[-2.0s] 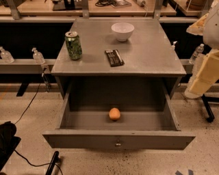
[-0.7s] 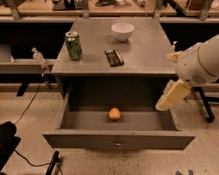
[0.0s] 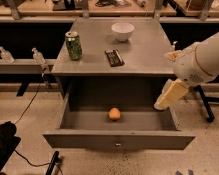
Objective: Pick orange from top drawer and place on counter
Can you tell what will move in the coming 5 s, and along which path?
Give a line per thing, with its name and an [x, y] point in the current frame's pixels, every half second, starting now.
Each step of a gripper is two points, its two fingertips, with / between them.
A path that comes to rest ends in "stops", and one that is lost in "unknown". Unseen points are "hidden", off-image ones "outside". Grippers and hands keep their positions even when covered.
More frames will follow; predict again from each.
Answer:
robot gripper: [165, 55]/[157, 106] [155, 66]/[147, 111] [145, 71]/[135, 110] [143, 71]/[132, 110] [143, 71]/[132, 109] [143, 71]/[133, 107] [145, 72]/[138, 100] [138, 76]/[134, 107] [126, 84]/[125, 115] [119, 89]/[118, 115] [114, 91]/[112, 113]

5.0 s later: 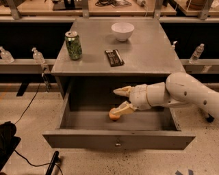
orange: [115, 114] [115, 114] [115, 114] [115, 114] [115, 112] [117, 106] [120, 98] [133, 79] [137, 63] [135, 54] [133, 55]
robot gripper: [114, 91]/[112, 113] [113, 96]/[110, 116] [115, 98]/[111, 117] [116, 97]/[112, 116] [114, 101]/[111, 116] [116, 98]/[113, 110] [118, 90]/[116, 102] [133, 69]/[131, 85] [136, 52]/[134, 68] [133, 43]/[131, 57] [132, 45]/[129, 56]

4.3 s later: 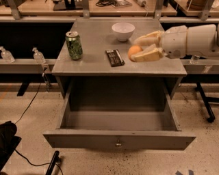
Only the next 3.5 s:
orange: [136, 53] [134, 54] [132, 55] [130, 57] [130, 58] [130, 58] [131, 57] [129, 57]
robot gripper: [134, 43]/[132, 58] [133, 45]/[130, 56] [132, 46]/[127, 55] [131, 49]/[126, 55] [131, 50]/[126, 56] [135, 47]/[125, 58] [142, 43]/[122, 62] [144, 39]/[125, 59]

